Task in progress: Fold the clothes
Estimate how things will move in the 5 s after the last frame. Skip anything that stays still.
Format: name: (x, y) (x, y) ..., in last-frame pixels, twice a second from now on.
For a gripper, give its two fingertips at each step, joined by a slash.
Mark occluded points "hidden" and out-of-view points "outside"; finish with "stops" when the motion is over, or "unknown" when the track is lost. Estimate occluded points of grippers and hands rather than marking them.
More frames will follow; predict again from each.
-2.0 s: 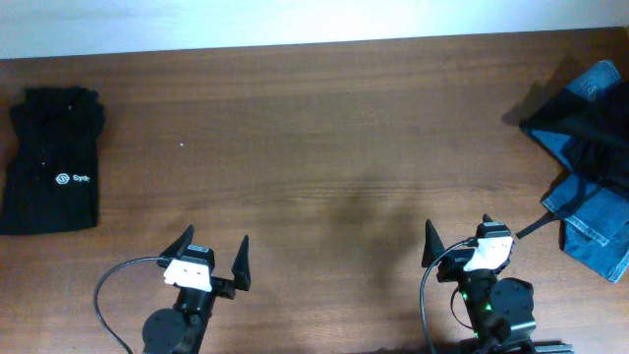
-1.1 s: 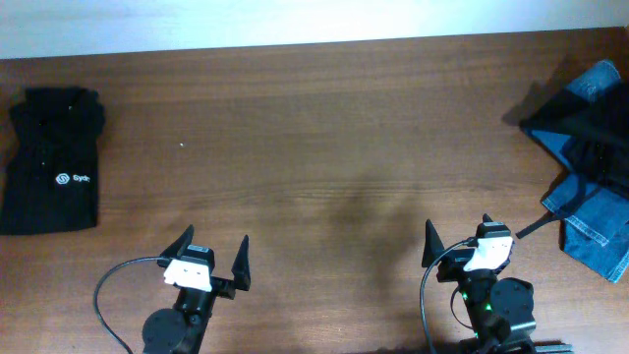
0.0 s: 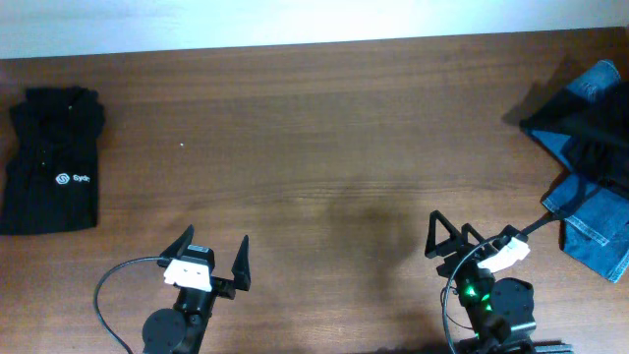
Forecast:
black pants: (596, 140) (596, 140) (596, 140) (596, 140) (596, 140) (596, 140) (596, 139) (596, 134) (578, 128) (477, 123) (369, 145)
robot's right gripper: (437, 214)/(464, 226) (453, 188)/(487, 208) (527, 122)/(565, 162) (599, 164)/(619, 212) (609, 164)/outside (601, 159)/(623, 198) (616, 153)/(627, 172) (626, 133)/(626, 133) (578, 29)/(578, 29) (392, 21)/(392, 21) (275, 65)/(275, 65)

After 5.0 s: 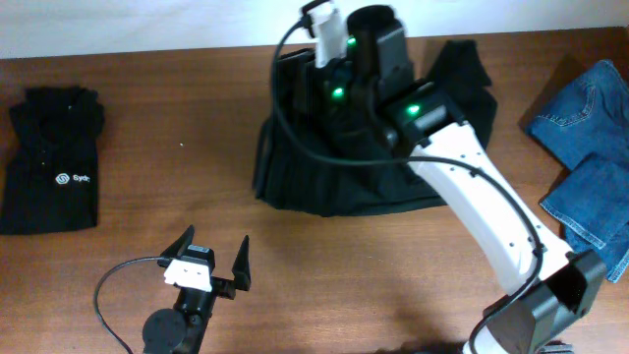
black pants: (369, 145) (353, 148) (341, 155) (336, 158) stops
robot's left gripper: (195, 227)/(246, 237) (195, 227)/(246, 237) (195, 227)/(246, 237) (194, 226)/(245, 236) (190, 219)/(243, 231) (194, 157)/(250, 173) (213, 103)/(263, 121) (228, 127)/(271, 139) (232, 144)/(232, 144) (234, 157)/(234, 157) (236, 168)/(236, 168)
robot's right gripper: (275, 65)/(275, 65) (233, 80)/(246, 72) (263, 101)/(302, 72) (312, 87)/(360, 63) (412, 73)/(465, 68) (450, 65)/(504, 65) (481, 48)/(533, 48) (478, 43)/(518, 43) (479, 34)/(518, 34) (495, 40)/(495, 40) (455, 80)/(455, 80)

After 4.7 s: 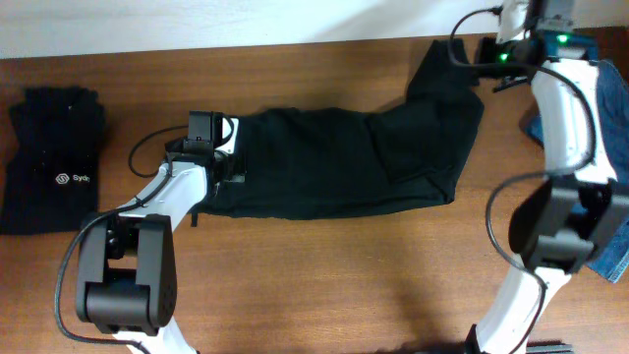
black pants: (336, 158) (337, 158) (337, 158) (345, 173) (329, 180) (322, 182) stops
robot's left gripper: (235, 162)/(235, 162) (236, 168)/(236, 168) (235, 170)/(235, 170) (235, 168)/(235, 168) (218, 168)/(218, 168) (208, 167)/(208, 167) stops
robot's right gripper: (478, 62)/(478, 62) (440, 88)/(440, 88) (453, 112)/(453, 112) (489, 160)/(489, 160) (516, 183)/(516, 184) (450, 122)/(471, 134) (415, 173)/(436, 184) (412, 183)/(434, 193) (410, 182)/(410, 183) (440, 122)/(441, 122) (514, 129)/(514, 131)

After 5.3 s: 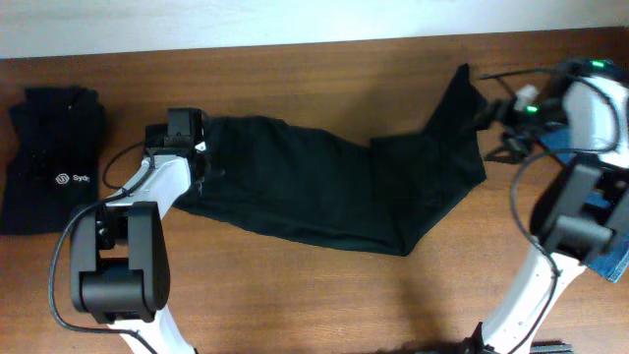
black pants: (322, 181) (322, 181) (322, 181) (322, 181) (325, 181) (334, 182) (344, 185) (343, 188) (330, 188) stops
robot's left gripper: (206, 168)/(206, 168) (206, 167)/(206, 167) (206, 167)/(206, 167) (206, 168)/(206, 168) (206, 168)/(206, 168) (206, 168)/(206, 168) (206, 168)/(206, 168) (205, 169)/(205, 169) (181, 176)/(181, 176) (175, 179)/(175, 179) (174, 179)/(174, 179)
robot's right gripper: (467, 132)/(486, 157) (431, 149)/(453, 162) (414, 168)/(434, 177) (417, 180)/(417, 180) (472, 159)/(472, 159) (528, 159)/(529, 159) (588, 185)/(588, 185) (606, 185)/outside (593, 148)/outside (509, 73)/(550, 93) (431, 59)/(461, 71)

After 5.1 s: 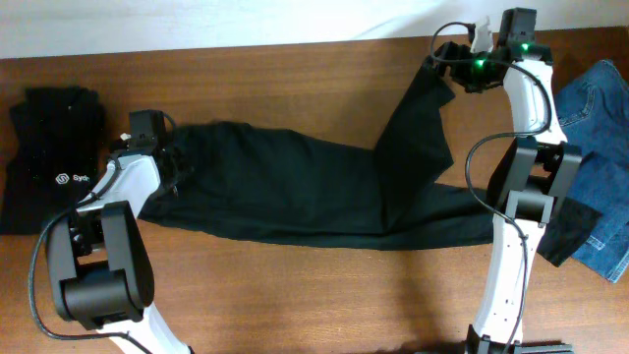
robot's left gripper: (174, 179)/(174, 179) (175, 179)/(175, 179) (175, 179)/(175, 179) (175, 180)/(175, 180) (174, 179)/(174, 179) (174, 179)/(174, 179) (175, 179)/(175, 179) (174, 179)/(174, 179) (144, 175)/(176, 149) (145, 162)/(186, 140) (184, 164)/(221, 158)
robot's right gripper: (426, 63)/(451, 76) (400, 67)/(421, 77) (416, 89)/(417, 89) (431, 82)/(431, 82) (463, 43)/(484, 52) (411, 87)/(434, 97) (404, 93)/(404, 93) (457, 50)/(457, 50) (466, 31)/(466, 31) (505, 8)/(505, 8) (517, 4)/(517, 5)

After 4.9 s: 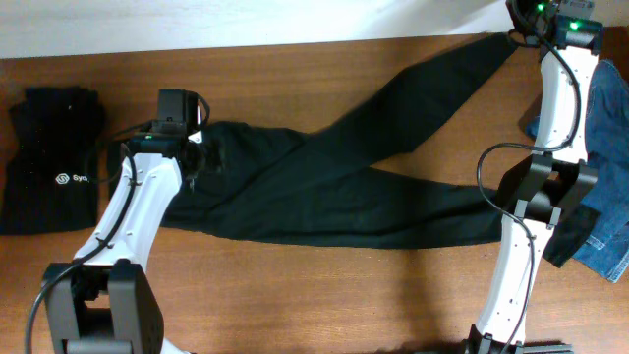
robot's left gripper: (183, 164)/(220, 157) (189, 175)/(224, 170) (206, 172)/(243, 171) (237, 161)/(274, 164) (244, 168)/(275, 172) (247, 177)/(280, 187) (251, 183)/(277, 194) (263, 190)/(263, 190) (260, 191)/(260, 191) (253, 211)/(253, 211) (258, 224)/(258, 224)
robot's right gripper: (517, 3)/(517, 4) (524, 36)/(524, 36) (529, 31)/(529, 31) (524, 46)/(524, 46) (519, 57)/(519, 57) (518, 57)/(518, 57) (518, 57)/(518, 57) (516, 62)/(516, 62) (490, 92)/(490, 92) (510, 72)/(510, 72) (535, 73)/(535, 73)

